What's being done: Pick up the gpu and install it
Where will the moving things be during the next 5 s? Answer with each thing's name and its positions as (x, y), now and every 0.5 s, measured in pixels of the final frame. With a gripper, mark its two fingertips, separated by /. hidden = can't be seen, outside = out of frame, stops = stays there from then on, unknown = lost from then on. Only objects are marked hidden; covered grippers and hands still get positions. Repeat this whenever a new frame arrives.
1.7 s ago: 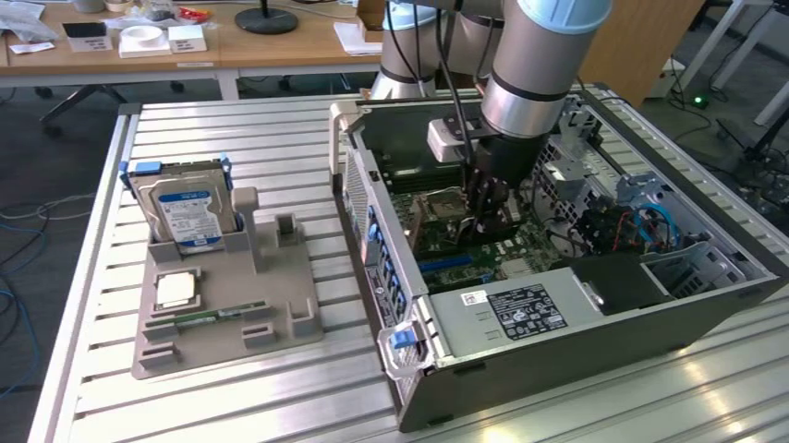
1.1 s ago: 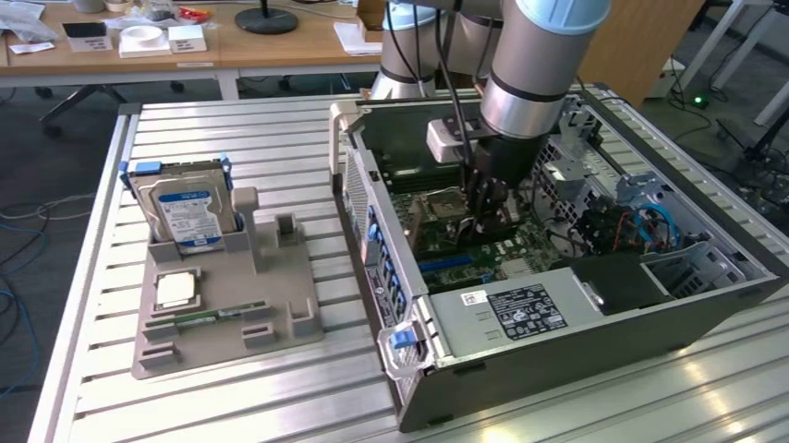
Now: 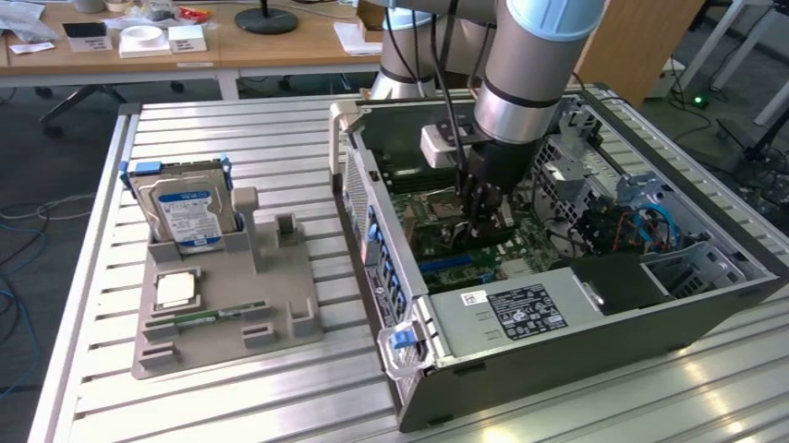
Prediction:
gripper: (465, 233)/(470, 242) (464, 235)/(468, 244) (462, 236)/(466, 245) (459, 237)/(463, 246) (457, 238)/(461, 247) stops

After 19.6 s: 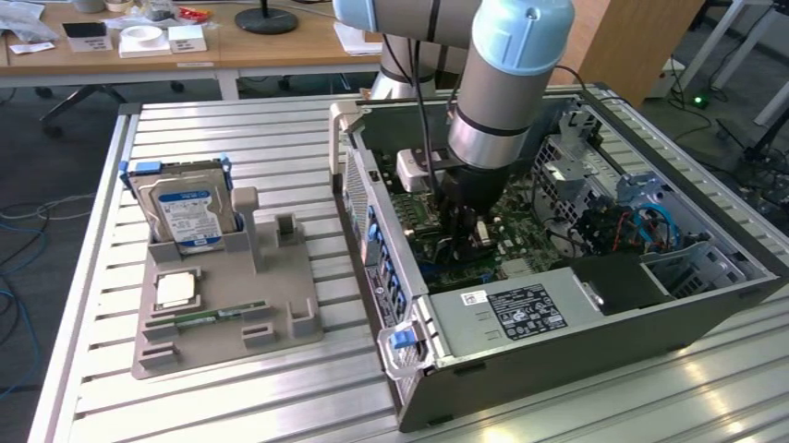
gripper: (445, 245)/(452, 262) (444, 243)/(453, 264) (445, 241)/(454, 261) (447, 236)/(456, 256) (449, 228)/(458, 248) (451, 219)/(461, 239) (454, 210)/(464, 231) (456, 203)/(466, 224) stops

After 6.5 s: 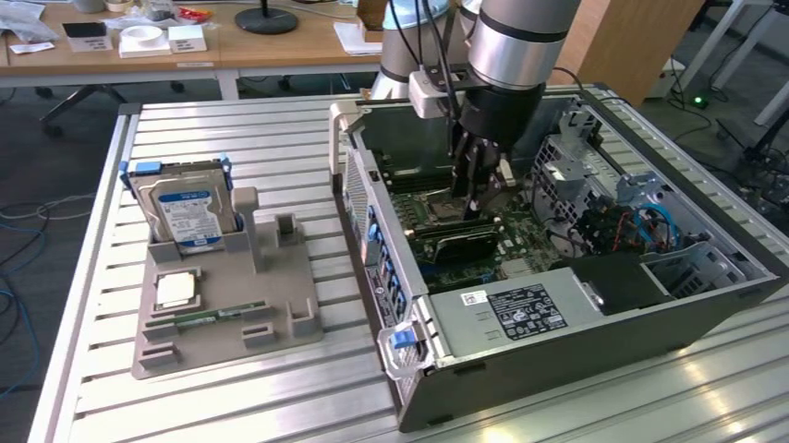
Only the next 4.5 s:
gripper: (458, 197)/(468, 218) (460, 190)/(470, 211) (462, 182)/(473, 203) (463, 180)/(474, 201) (463, 180)/(474, 200) (464, 175)/(476, 195) (466, 168)/(478, 188) stops

